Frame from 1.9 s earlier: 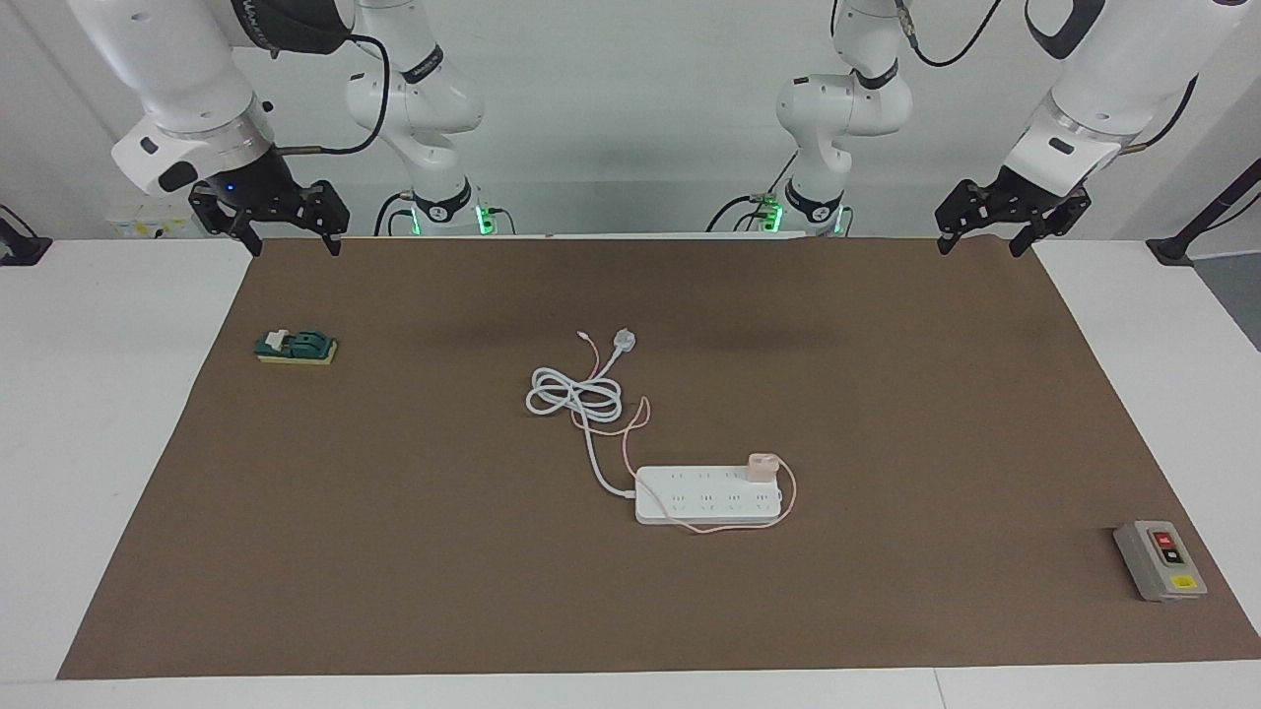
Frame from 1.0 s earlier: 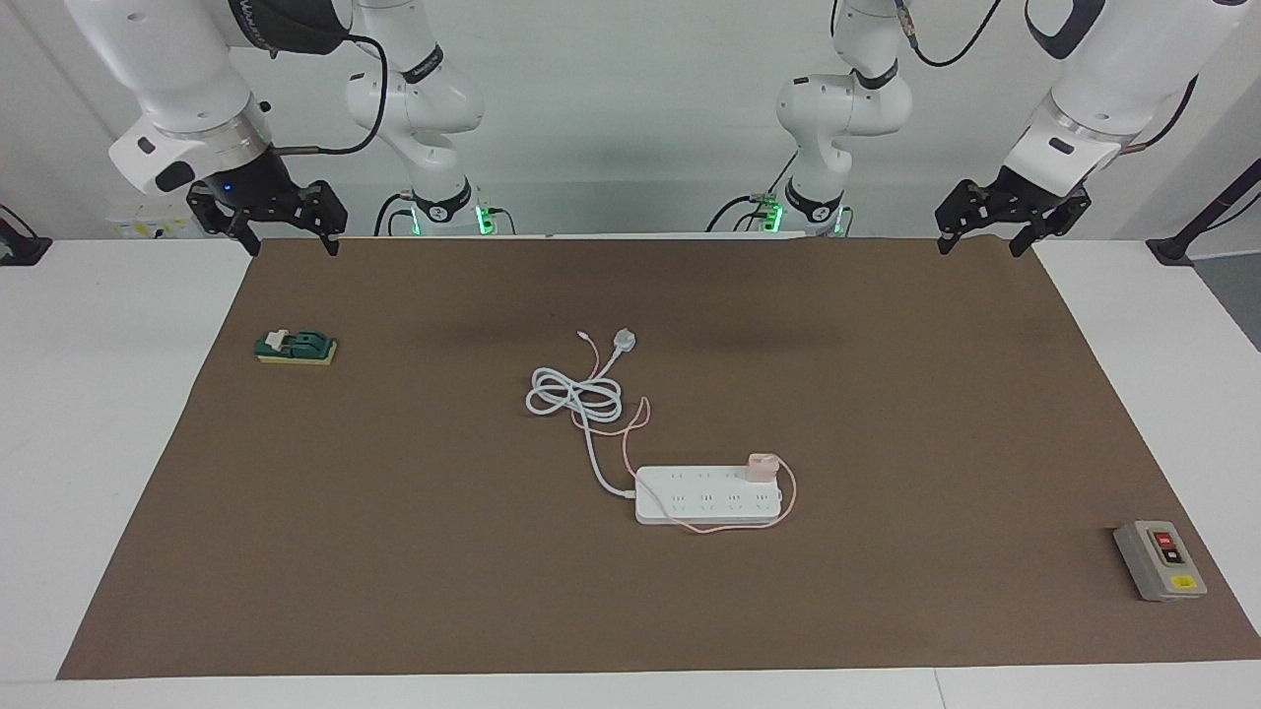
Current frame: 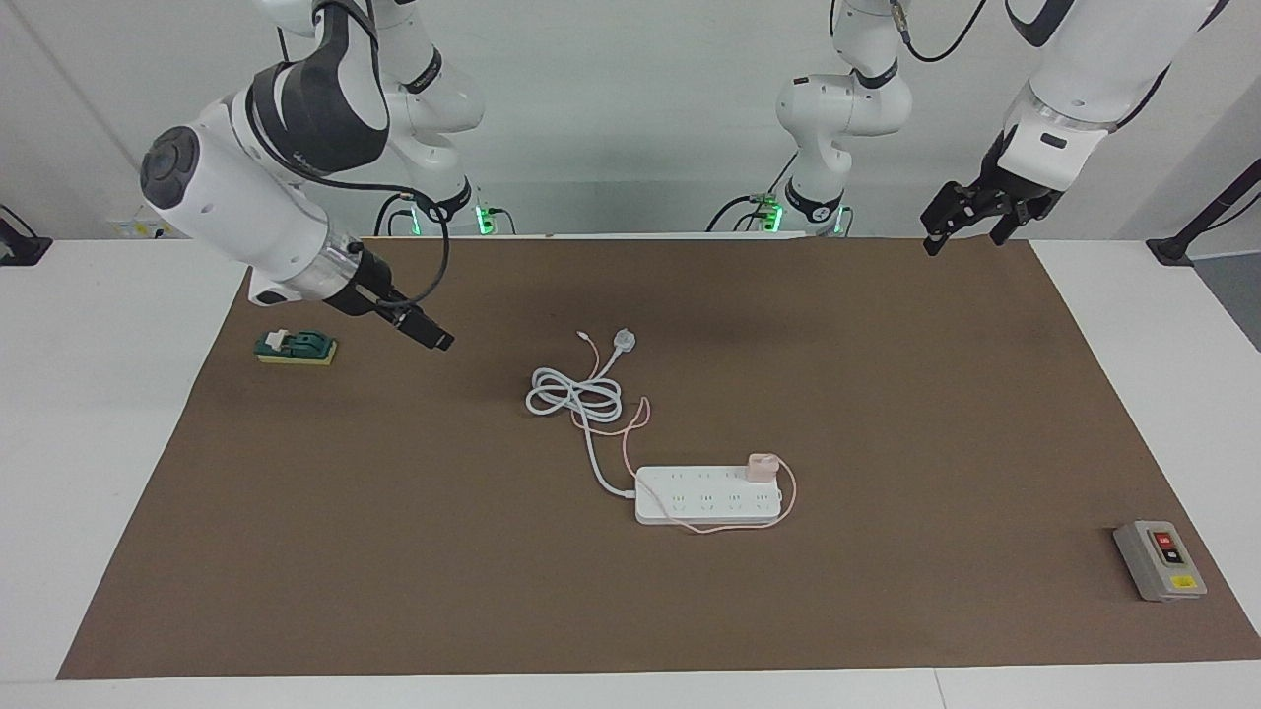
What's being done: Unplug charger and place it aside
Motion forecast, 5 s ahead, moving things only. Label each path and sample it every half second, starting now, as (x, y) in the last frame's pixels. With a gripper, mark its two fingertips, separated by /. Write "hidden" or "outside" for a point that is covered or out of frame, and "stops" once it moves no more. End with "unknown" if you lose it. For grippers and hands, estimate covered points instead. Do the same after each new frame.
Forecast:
pink charger: (763, 467) (763, 467) (763, 467) (763, 467) (763, 467) (763, 467) (763, 467) (763, 467) (763, 467) (768, 450) (777, 424)
robot's left gripper: (935, 250)/(995, 239) (906, 304)/(933, 265) (832, 409)/(836, 355) (813, 467)/(810, 411) (804, 484)/(795, 428) (770, 491)/(759, 437) (765, 491)/(754, 441) (764, 481)/(761, 464) (764, 481)/(761, 463) (769, 464)/(767, 446) (779, 438)/(779, 420)
robot's right gripper: (414, 313)/(449, 343) (492, 340)/(511, 386) (548, 378)/(558, 431) (585, 402)/(590, 458) (592, 437)/(597, 492) (608, 450)/(613, 504) (636, 461)/(639, 516) (655, 462)/(657, 518) (670, 453)/(679, 507) (663, 453)/(677, 503) (655, 467)/(669, 518)

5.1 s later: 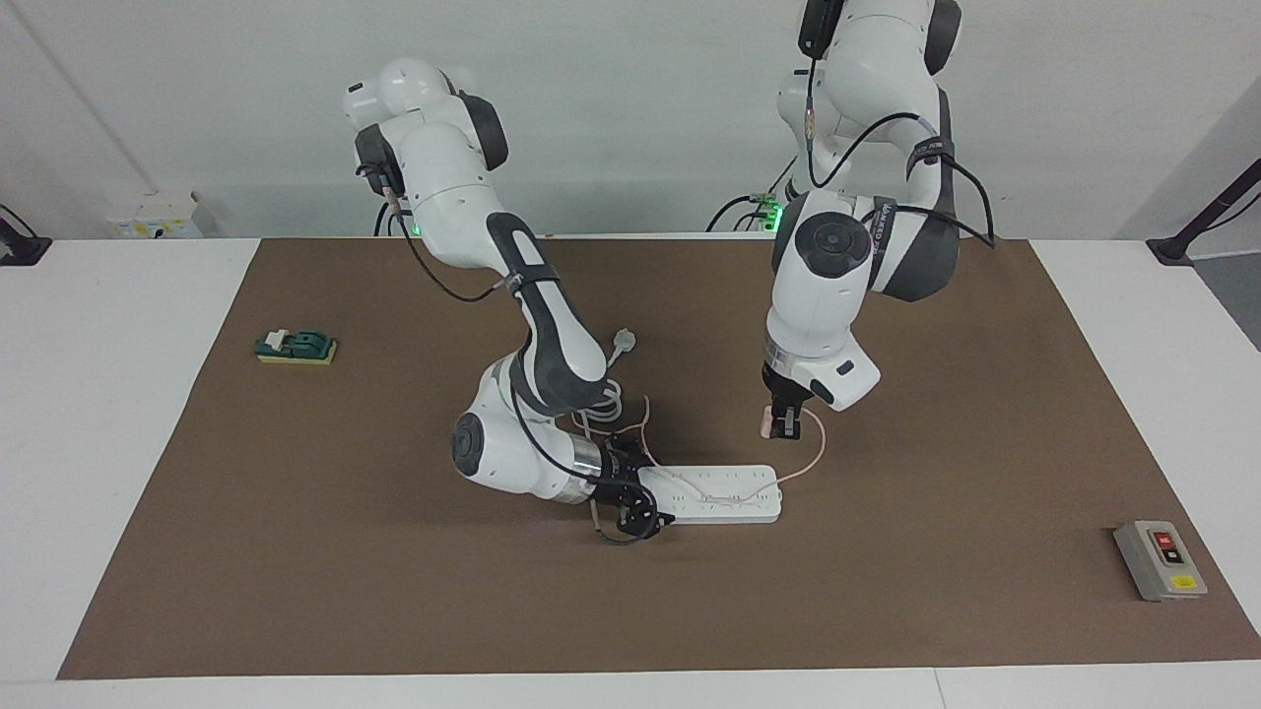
pink charger: (778, 421) (796, 409) (844, 397) (905, 378) (926, 380) (909, 376) (905, 380) (918, 397) stops
robot's left gripper: (780, 436)/(780, 418) (792, 426)/(794, 408) (836, 404)/(847, 390) (890, 382)/(909, 377) (916, 381)/(935, 383) (900, 376)/(916, 380) (912, 367)/(950, 371) (979, 364)/(1024, 364) (1020, 346)/(1069, 340) (995, 300)/(1054, 295) (954, 284)/(1016, 283)
robot's right gripper: (656, 467)/(670, 518) (658, 469)/(671, 519) (658, 469)/(671, 519) (658, 469)/(671, 519) (658, 470)/(671, 521) (638, 466)/(651, 519) (592, 460)/(606, 514) (543, 435)/(568, 484) (444, 413)/(492, 442) (313, 391)/(383, 391) (252, 330)/(332, 322)

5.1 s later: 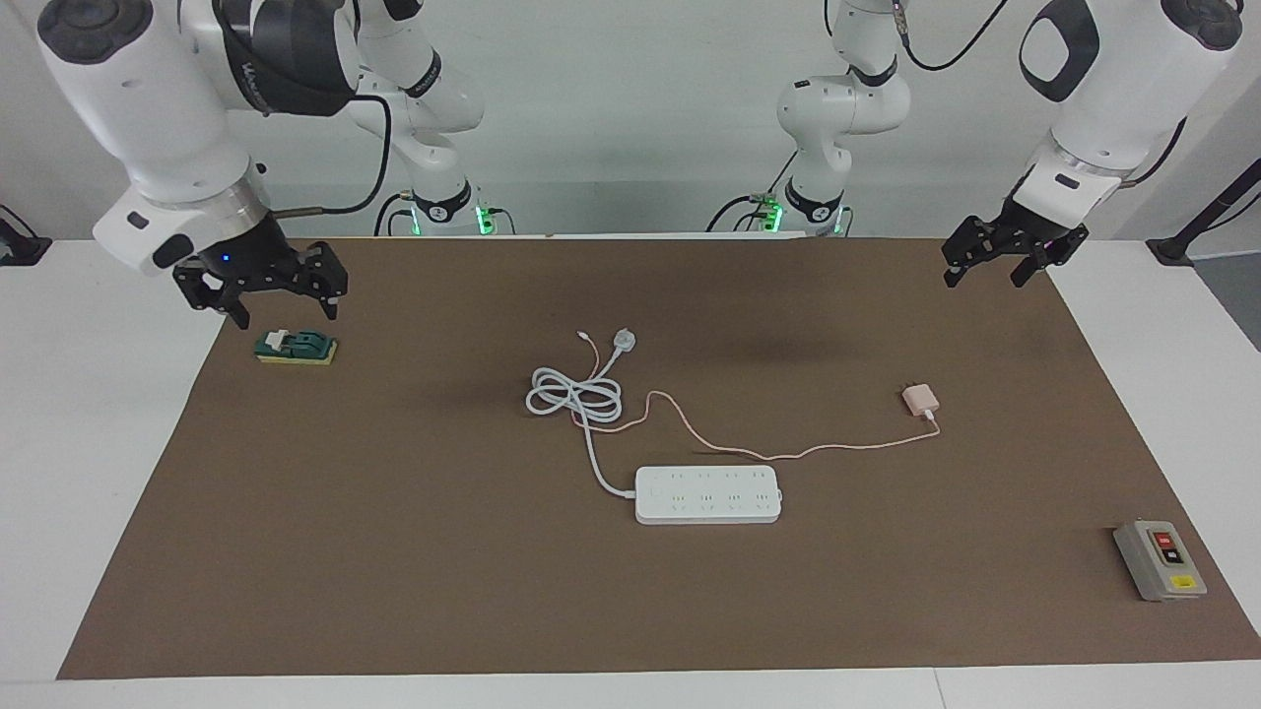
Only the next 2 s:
robot's right gripper: (248, 321)/(329, 313) (235, 269)/(314, 264) (225, 266)/(301, 267) (233, 239)/(308, 242) (244, 239)/(316, 241)

